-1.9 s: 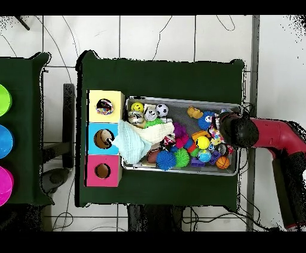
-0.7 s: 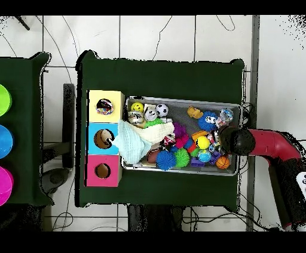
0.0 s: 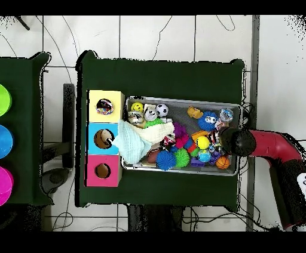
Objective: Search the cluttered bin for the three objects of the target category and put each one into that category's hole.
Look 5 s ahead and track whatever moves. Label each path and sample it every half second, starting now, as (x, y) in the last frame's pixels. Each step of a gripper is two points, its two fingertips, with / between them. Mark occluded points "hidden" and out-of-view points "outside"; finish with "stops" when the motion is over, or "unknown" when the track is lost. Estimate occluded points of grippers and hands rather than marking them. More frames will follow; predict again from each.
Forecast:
polka-dot cloth: (218, 132) (217, 134) (211, 141) (198, 142) (179, 130) (159, 125) (134, 122) (102, 122) (98, 122) (109, 123) (107, 121)
gripper: (220, 132)/(220, 132) (220, 134)/(220, 134) (213, 140)/(213, 140) (197, 140)/(197, 140) (180, 123)/(180, 123) (164, 118)/(164, 118) (134, 120)/(134, 120) (111, 118)/(111, 118) (110, 118)/(110, 118) (117, 117)/(117, 117) (116, 116)/(116, 116)

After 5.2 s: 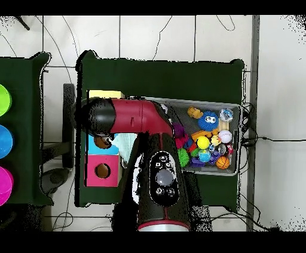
polka-dot cloth: (106, 121) (104, 113) (109, 109) (109, 106) (105, 103) (104, 100) (105, 103) (109, 105) (112, 104) (112, 103) (108, 102)
gripper: (114, 115)/(114, 115) (114, 109)/(114, 109) (118, 105)/(118, 105) (114, 99)/(114, 99) (104, 99)/(104, 99) (104, 99)/(104, 99) (109, 104)/(109, 104) (115, 111)/(115, 111) (119, 109)/(119, 109) (118, 106)/(118, 106) (111, 106)/(111, 106)

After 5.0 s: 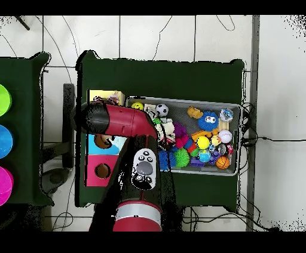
gripper: (111, 106)/(111, 106) (106, 109)/(106, 109) (109, 109)/(109, 109) (112, 108)/(112, 108) (114, 106)/(114, 106) (114, 105)/(114, 105) (115, 103)/(115, 103) (116, 102)/(116, 102) (116, 102)/(116, 102) (111, 99)/(117, 102) (111, 99)/(117, 102)

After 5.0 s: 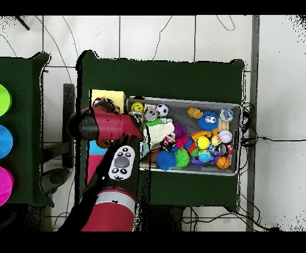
gripper: (111, 99)/(117, 102) (111, 100)/(117, 103) (109, 102)/(116, 105) (108, 103)/(115, 106) (108, 104)/(114, 107) (108, 104)/(114, 107) (108, 105)/(115, 108) (121, 102)/(131, 107) (120, 103)/(129, 108) (95, 115)/(106, 120) (97, 118)/(100, 120)

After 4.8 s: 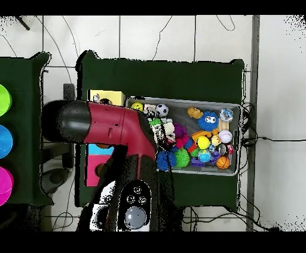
gripper: (95, 117)/(101, 120) (99, 116)/(99, 116) (100, 109)/(100, 109) (100, 108)/(100, 108) (102, 110)/(102, 110) (106, 112)/(106, 112) (110, 109)/(110, 109) (106, 104)/(106, 104) (105, 105)/(105, 105) (111, 110)/(111, 110) (112, 109)/(112, 109)

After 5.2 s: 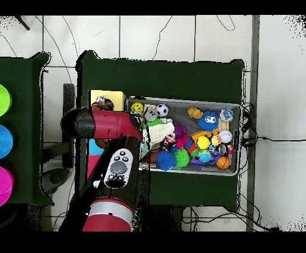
gripper: (112, 109)/(112, 109) (116, 105)/(116, 105) (117, 102)/(117, 102) (115, 106)/(115, 106) (115, 112)/(115, 112) (121, 108)/(121, 108) (118, 115)/(118, 115) (112, 124)/(112, 124) (104, 131)/(104, 131) (100, 128)/(100, 128) (100, 128)/(100, 128)

